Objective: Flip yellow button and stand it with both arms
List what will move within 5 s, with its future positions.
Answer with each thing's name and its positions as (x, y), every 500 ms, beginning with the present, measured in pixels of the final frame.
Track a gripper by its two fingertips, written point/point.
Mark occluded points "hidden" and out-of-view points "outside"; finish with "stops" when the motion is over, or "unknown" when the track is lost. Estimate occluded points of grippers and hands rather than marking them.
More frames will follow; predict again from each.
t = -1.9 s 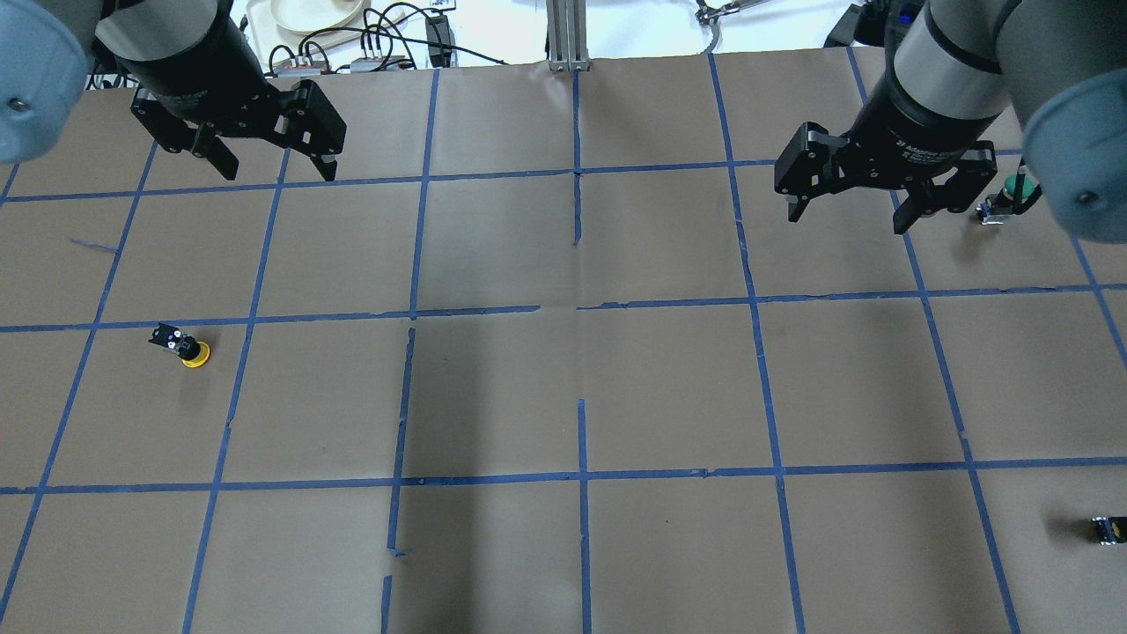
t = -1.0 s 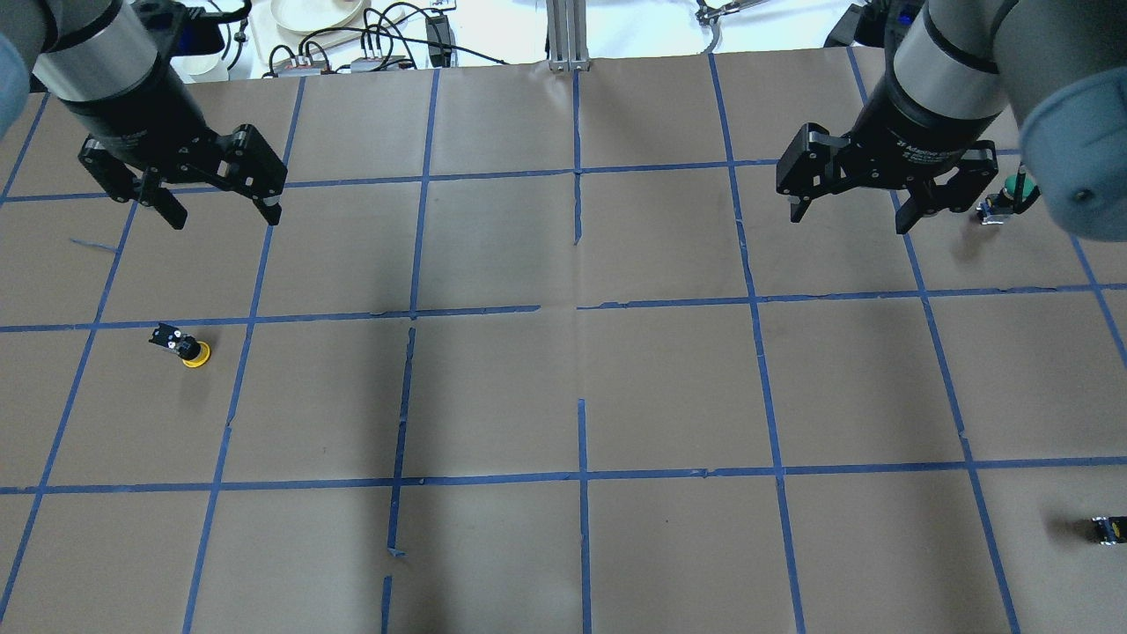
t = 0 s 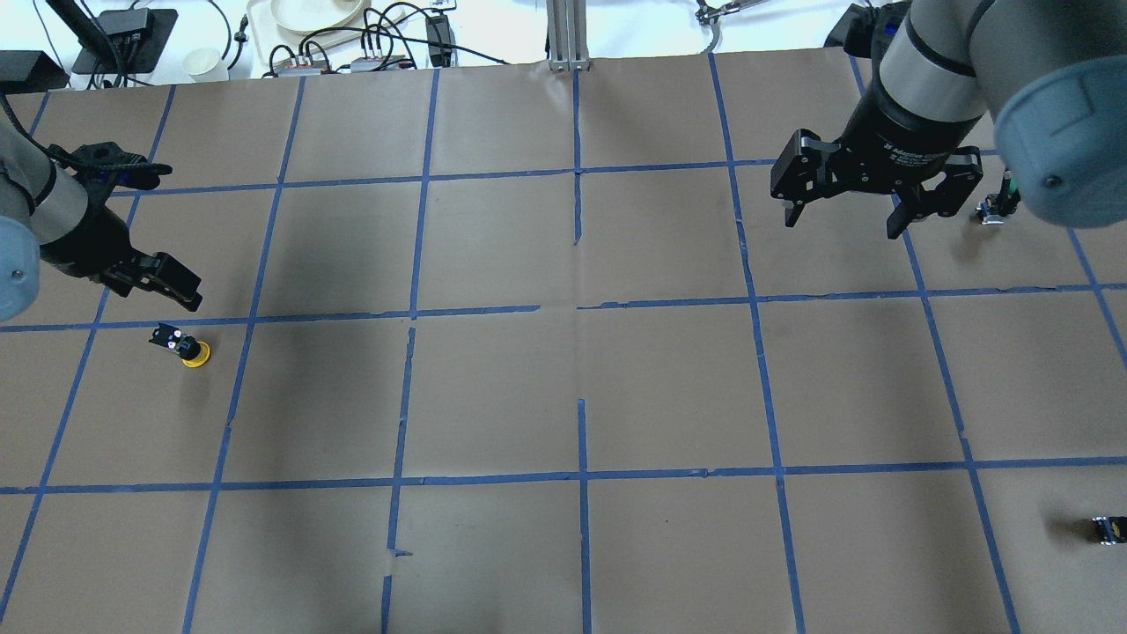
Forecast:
yellow push button: (181, 345) (181, 345) (181, 345) (181, 345) (181, 345) (181, 345) (181, 345) (177, 343) (208, 326) (341, 290) (463, 250)
robot's left gripper: (130, 290)/(194, 303) (126, 301)/(181, 321) (130, 312)/(182, 331) (148, 316)/(194, 338) (155, 319)/(195, 341) (151, 320)/(191, 339) (153, 322)/(188, 338) (158, 324)/(180, 333) (165, 314)/(187, 321) (293, 284)/(316, 282) (453, 242)/(473, 224)
robot's right gripper: (792, 220)/(885, 232) (810, 210)/(903, 226) (826, 202)/(917, 224) (824, 202)/(915, 225) (824, 203)/(915, 226) (828, 204)/(920, 227) (826, 204)/(918, 227) (818, 205)/(907, 230) (815, 206)/(904, 231) (785, 202)/(865, 240) (710, 139)/(758, 218)

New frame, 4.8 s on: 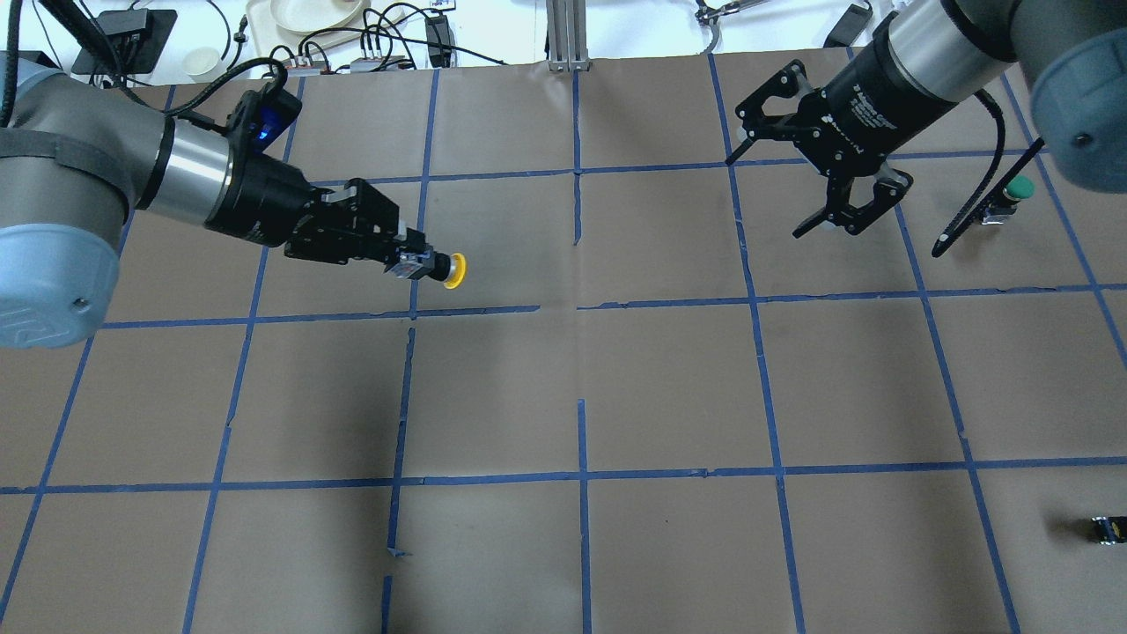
yellow push button: (428, 266) (529, 219) (584, 181) (591, 171) stops
robot's left gripper: (405, 255)/(425, 244) (514, 213)/(530, 186) (560, 185)/(572, 150) (566, 175)/(576, 138) (566, 174)/(576, 137) (565, 173)/(575, 136) (565, 172)/(575, 135) (565, 173)/(575, 136) (564, 173)/(575, 136) (564, 176)/(575, 139) (547, 198)/(568, 114)
robot's right gripper: (730, 160)/(789, 228) (684, 103)/(717, 195) (659, 63)/(678, 172) (652, 73)/(670, 184) (650, 114)/(669, 223) (638, 108)/(655, 218) (627, 110)/(641, 220) (621, 130)/(633, 222) (615, 155)/(621, 203) stops

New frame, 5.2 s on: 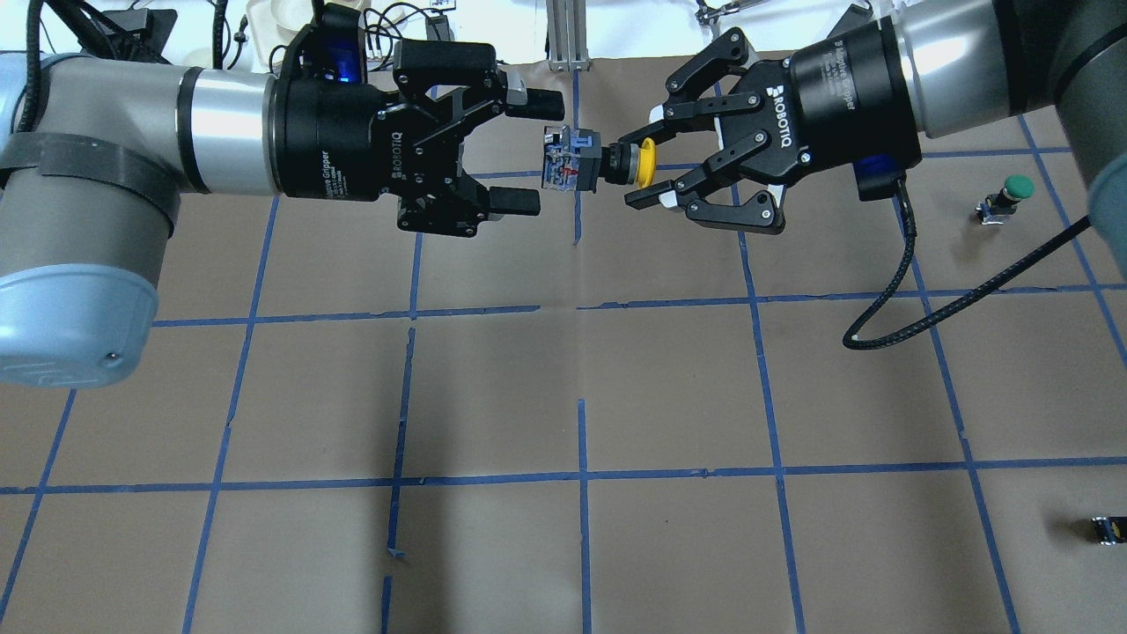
yellow push button: (597, 160) (696, 166) (809, 217) (904, 304) (1015, 323) (1051, 309) (1059, 303) hidden hidden hidden hidden
robot's left gripper: (543, 199)/(566, 112) (510, 197)/(548, 120) (442, 181)/(499, 121) (352, 175)/(428, 143) (273, 204)/(360, 201) (276, 207)/(363, 204) (214, 192)/(309, 196) (235, 193)/(325, 192) stops
robot's right gripper: (625, 149)/(631, 197) (728, 127)/(734, 173) (823, 193)/(842, 230) (918, 288)/(951, 315) (1030, 302)/(1069, 325) (1067, 281)/(1102, 301) (1068, 275)/(1099, 295) (1060, 301)/(1087, 322) (1069, 309)/(1094, 330) (1074, 313)/(1100, 333) (1064, 313)/(1101, 342)

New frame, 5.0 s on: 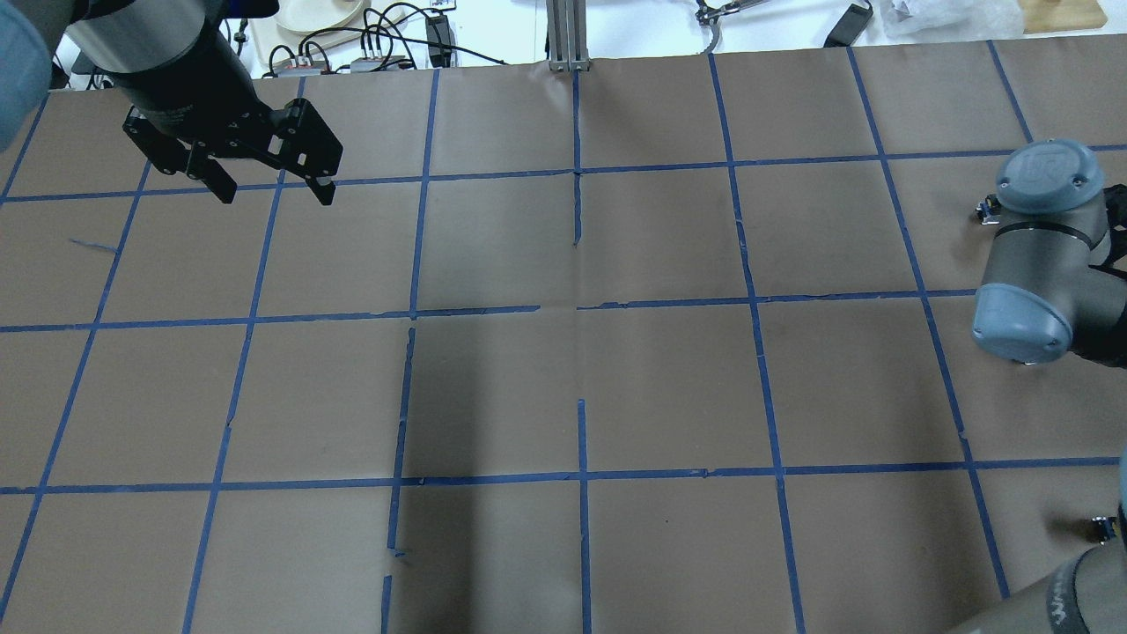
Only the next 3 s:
robot's right gripper: (1066, 313)/(1100, 340) (1049, 299)/(1110, 345) (1038, 265)/(1113, 306) (984, 220)/(1074, 254) (849, 211)/(944, 226) (819, 237)/(919, 249) (822, 254)/(923, 265)

